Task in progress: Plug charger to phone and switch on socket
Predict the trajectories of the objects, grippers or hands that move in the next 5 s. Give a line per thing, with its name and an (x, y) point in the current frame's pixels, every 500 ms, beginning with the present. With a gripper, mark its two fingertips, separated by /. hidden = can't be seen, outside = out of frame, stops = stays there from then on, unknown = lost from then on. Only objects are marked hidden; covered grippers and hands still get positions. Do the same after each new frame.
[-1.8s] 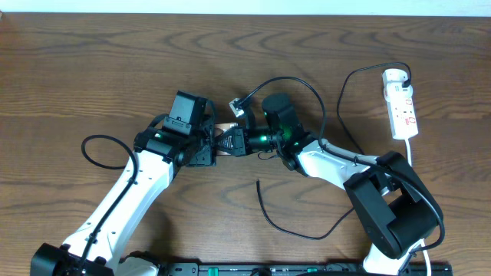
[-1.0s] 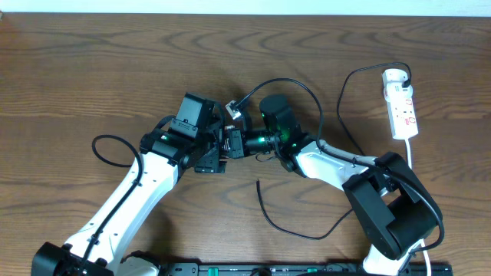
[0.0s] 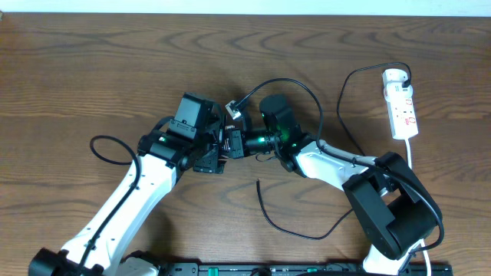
Galaxy smartphone: (209, 143) (214, 136) (234, 115) (235, 99) (220, 92) (215, 90) stops
robot's left gripper: (224, 158)/(226, 124) (221, 153)/(224, 118) (198, 137)/(203, 103) (180, 130)/(188, 97) (185, 113)/(191, 81) (187, 106)/(192, 74) (190, 99)/(194, 66) (186, 91)/(191, 60) (194, 92)/(199, 65) (189, 90)/(193, 64) (187, 84)/(188, 68)
robot's right gripper: (208, 147)/(209, 147) (210, 145)/(211, 145) (241, 115)/(242, 115) (243, 90)/(243, 91) (224, 97)/(223, 98) (219, 95)/(219, 96) stops

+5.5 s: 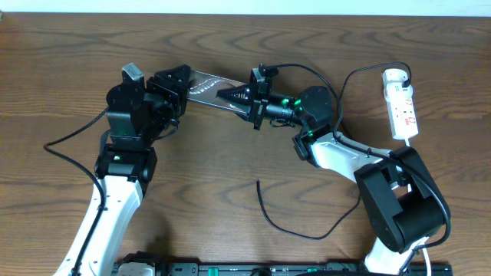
Galaxy smartphone: (216, 91) (212, 95) (213, 93) (213, 92) (213, 91) (212, 91) (211, 92) (210, 93) (189, 89) (157, 93) (160, 100)
robot's left gripper: (186, 78)/(187, 67) (186, 78)/(188, 68) (188, 78)/(189, 71) (188, 74)/(188, 69) (188, 73)/(188, 70) (188, 72)/(189, 71) (187, 72)/(187, 71) (186, 73)/(186, 72) (161, 71)/(161, 69) (132, 68)/(131, 67) (143, 77)/(143, 76)
robot's right gripper: (218, 96)/(218, 96) (215, 99)/(215, 100) (216, 97)/(215, 98) (216, 97)/(215, 98) (216, 97)/(215, 98) (216, 97)/(215, 97) (214, 93)/(212, 107) (214, 86)/(210, 115) (214, 87)/(210, 115) (218, 93)/(218, 108) (217, 109)/(230, 124)

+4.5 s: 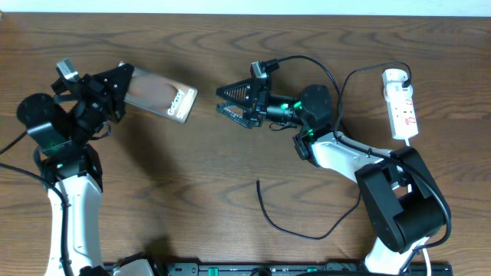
Galaxy smartphone: (157, 93) (160, 100) (162, 106) (162, 112) (157, 115) (151, 117) stops
robot's left gripper: (132, 68)/(131, 67) (143, 77)/(143, 76) (146, 79)/(146, 79) (146, 80)/(146, 79) (136, 83)/(136, 83) stops
robot's right gripper: (218, 93)/(218, 108) (217, 109)/(230, 124) (248, 123)/(282, 127) (251, 168)/(284, 164) (252, 186)/(285, 182) (255, 189)/(275, 187) (257, 189)/(275, 188) (263, 196)/(273, 195) (257, 189)/(271, 188) (260, 185)/(272, 185) (260, 193)/(270, 193)

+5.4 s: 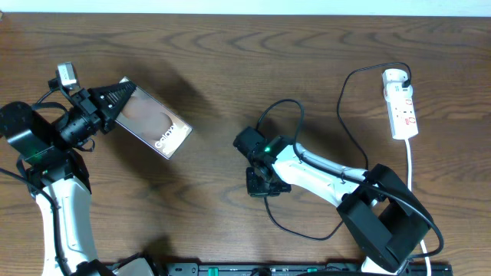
Galaxy smartphone: (151, 117) (151, 117) (151, 117) (151, 117) (151, 117) (151, 117) (151, 120) (152, 129) (158, 130) stops
black charger cable: (343, 161) (342, 161) (342, 161) (342, 161) (342, 161) (343, 161) (328, 152) (317, 155) (309, 156) (304, 151) (302, 147)
robot's left gripper: (133, 86)/(133, 85) (133, 86)/(133, 85) (133, 86)/(133, 85) (133, 86)/(133, 85) (133, 86)/(133, 85) (133, 86)/(133, 85) (136, 88)/(136, 88) (141, 95)/(141, 94) (149, 95)/(149, 95) stops
robot's right gripper: (261, 192)/(264, 192) (258, 191)/(264, 191) (257, 191)/(264, 191) (259, 190)/(265, 190) (264, 189)/(264, 189) (265, 190)/(265, 190) (239, 161)/(239, 161) (222, 185)/(222, 185) (211, 192)/(211, 192) (202, 180)/(202, 180) (196, 171)/(196, 171)

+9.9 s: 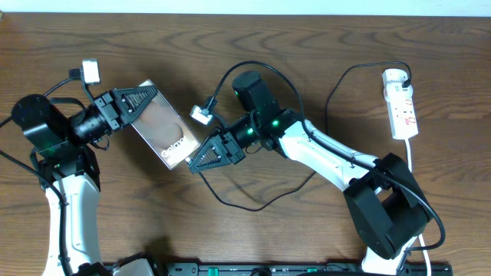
Galaxy smartphone: (161, 124) (160, 123) (160, 121) (162, 125) (157, 127) (131, 126) (122, 126) stops
black charger cable: (299, 148) (298, 147) (299, 146) (300, 144) (300, 142) (300, 142) (328, 148) (351, 151) (354, 151) (354, 151) (351, 149)
robot's left gripper: (155, 90)/(156, 90) (155, 88)/(155, 88) (154, 87)/(154, 88) (161, 94)/(162, 94) (154, 93)/(154, 93) (117, 93)/(117, 93) (104, 93)/(104, 93) stops
robot's right gripper: (191, 167)/(191, 167) (190, 164)/(190, 164) (190, 161)/(190, 161) (189, 153)/(189, 153) (188, 152)/(188, 152) (189, 152)/(189, 152) (236, 152)/(236, 152) (289, 158)/(298, 158) (279, 163)/(310, 164) (275, 164)/(300, 165) (289, 164)/(289, 164)

